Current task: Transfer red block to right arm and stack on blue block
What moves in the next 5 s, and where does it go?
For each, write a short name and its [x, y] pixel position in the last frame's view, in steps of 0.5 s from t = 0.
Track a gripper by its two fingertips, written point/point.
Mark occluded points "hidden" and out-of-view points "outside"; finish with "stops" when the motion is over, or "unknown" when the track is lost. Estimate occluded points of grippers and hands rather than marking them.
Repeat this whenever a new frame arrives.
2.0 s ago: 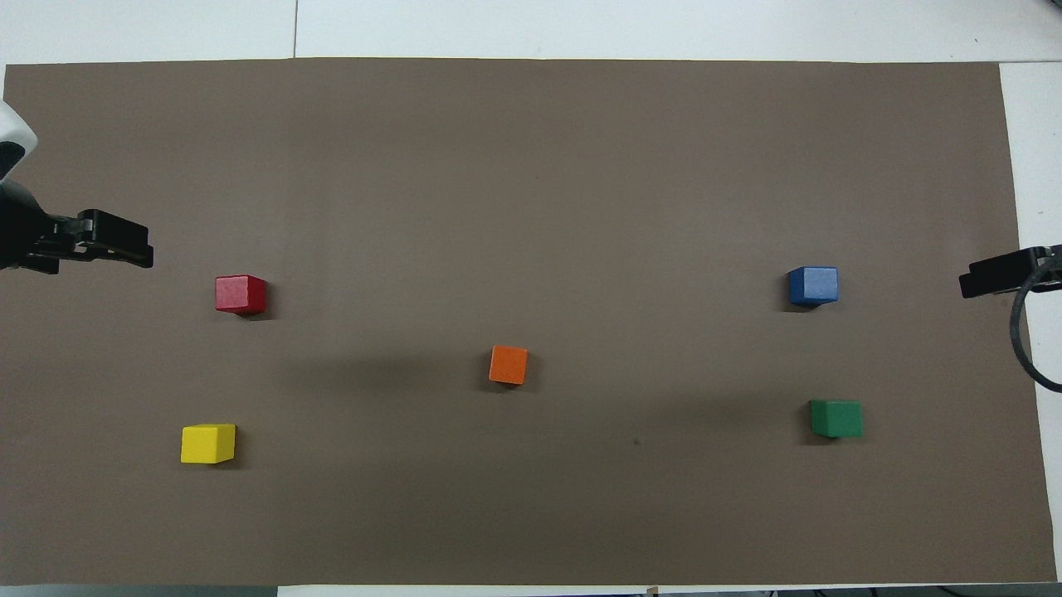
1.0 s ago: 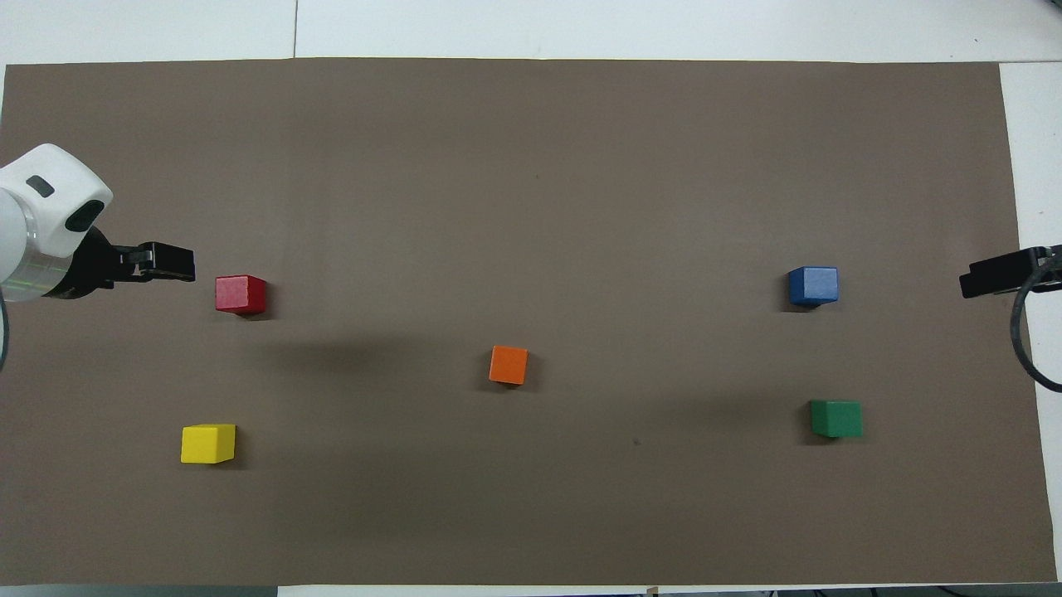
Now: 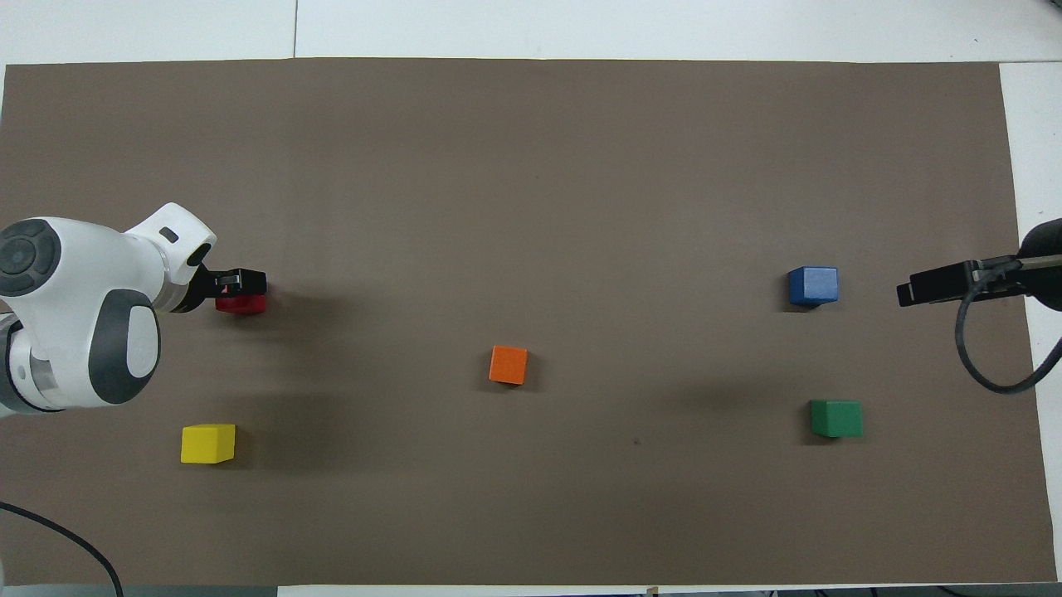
red block: [241, 295] [234, 298] [275, 284] [420, 313] [555, 344] [616, 381] [619, 400] [614, 403] [613, 400] [634, 380] [684, 345]
robot's left gripper: [257, 284]/[199, 291] [250, 289]/[217, 294] [282, 254]/[247, 281] [424, 262]/[413, 315] [568, 296]/[574, 348] [617, 366]/[623, 418] [617, 371]/[623, 422] [610, 379]/[616, 430] [533, 322]/[547, 408] [344, 254]/[351, 336] [210, 263]/[183, 333]
robot's right gripper: [972, 289]/[898, 295] [858, 295]/[828, 298] [778, 304]/[796, 303] [724, 349]/[788, 353] [633, 380]/[706, 386] [612, 384]/[684, 387] [599, 390]/[666, 396] [589, 402]/[631, 407] [589, 400]/[630, 405] [592, 390]/[633, 395] [664, 347]/[694, 346]

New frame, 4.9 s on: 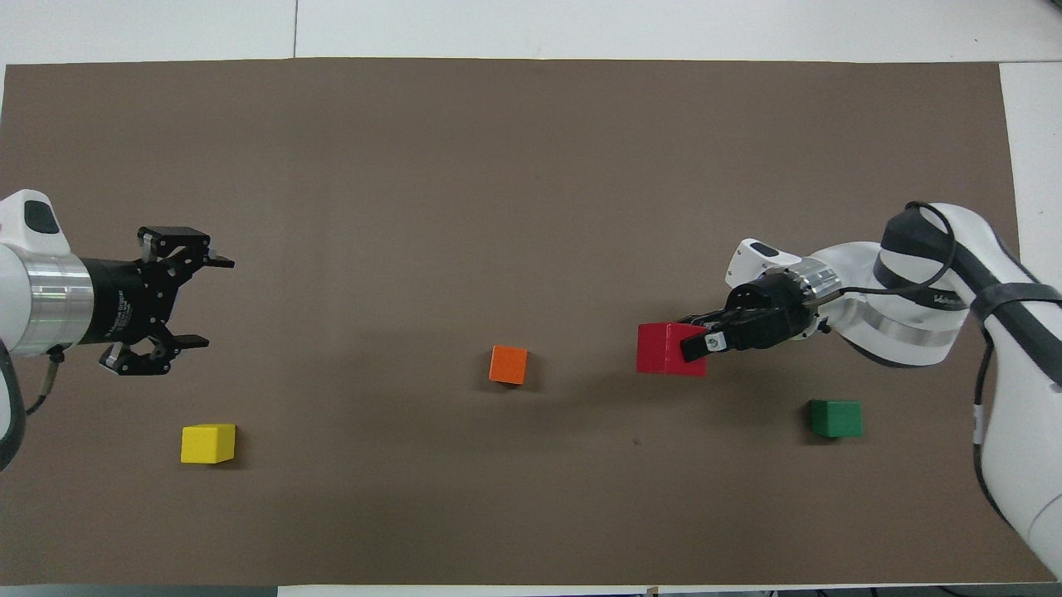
red block: [672, 348] [748, 327] [796, 315] [821, 292] [834, 279] stops
robot's left gripper: [224, 261]/[203, 334] [167, 271]/[98, 315] [158, 236]/[72, 263] [151, 276]/[61, 300] [161, 271]/[76, 297] stops
robot's right gripper: [648, 352]/[680, 351] [730, 326]/[741, 331] [800, 312]/[784, 322] [845, 285]/[811, 293] [861, 271]/[824, 276] [847, 270]/[811, 274] [843, 276]/[807, 279] [847, 277]/[812, 277] [861, 274]/[801, 275] [875, 263]/[811, 265] [975, 212]/[897, 234]

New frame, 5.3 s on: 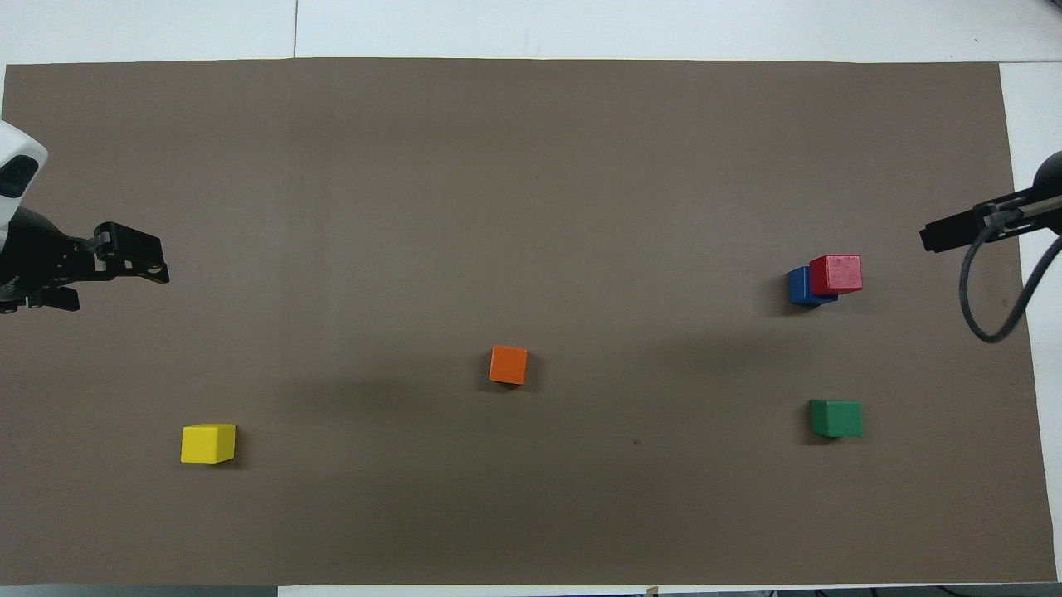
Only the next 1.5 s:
robot's right gripper: [1020, 220]/[934, 244] outside/[982, 317] outside/[977, 300] outside/[985, 298]

